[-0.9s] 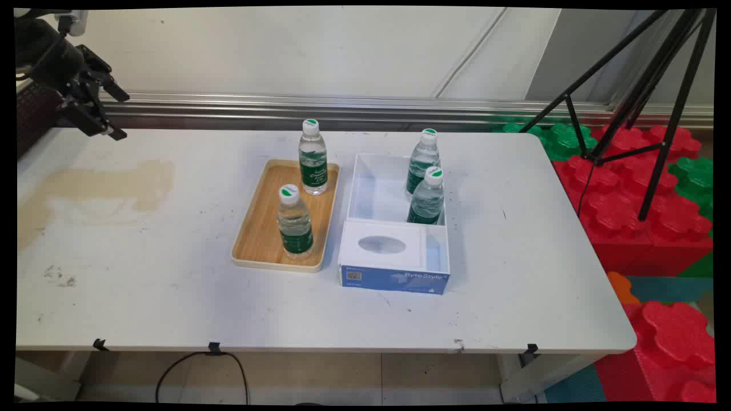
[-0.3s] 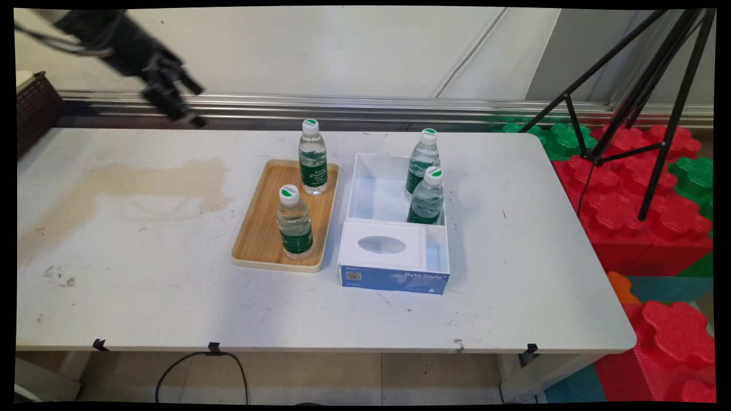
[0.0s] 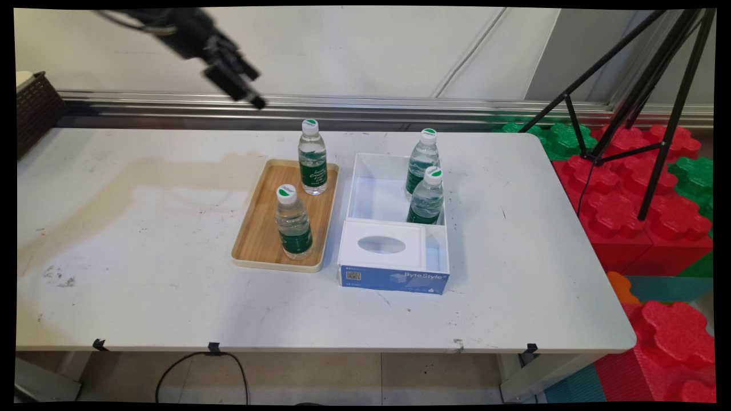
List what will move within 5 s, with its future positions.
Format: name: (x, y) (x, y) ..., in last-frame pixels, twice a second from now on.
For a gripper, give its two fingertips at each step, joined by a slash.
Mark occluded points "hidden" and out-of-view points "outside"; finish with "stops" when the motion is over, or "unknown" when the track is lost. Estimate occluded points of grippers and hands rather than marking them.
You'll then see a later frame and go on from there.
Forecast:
water bottle with green label: (423, 166) (423, 166) (423, 166) (423, 166) (423, 166) (423, 166) (423, 166) (424, 164) (425, 144) (406, 113) (351, 94)
gripper: (262, 105)/(256, 76) (309, 107)/(307, 82) (351, 120)/(352, 97) (380, 148)/(383, 124) (408, 167)/(411, 140) (417, 169)/(420, 143) (423, 172)/(426, 146) (430, 165)/(431, 152) (433, 146)/(433, 130) (416, 115)/(416, 98) (360, 97)/(359, 79)

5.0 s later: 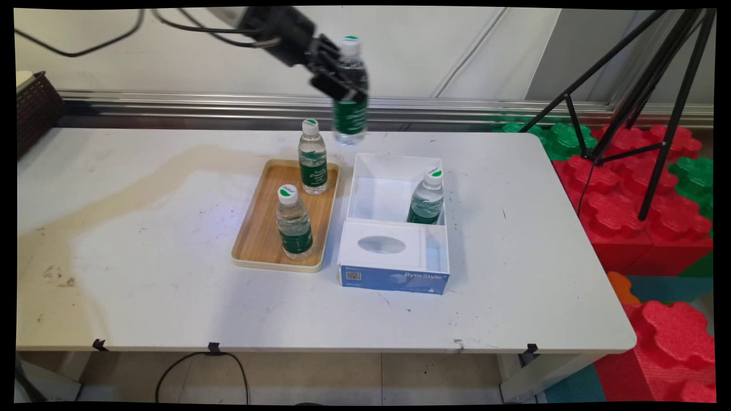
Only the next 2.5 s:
water bottle with green label: (351, 94) (291, 111) (263, 127) (262, 139) (268, 148) (273, 155)
gripper: (360, 97)/(359, 79) (300, 114)/(299, 95) (269, 131)/(270, 111) (268, 143)/(269, 124) (272, 152)/(272, 133) (277, 160)/(277, 141)

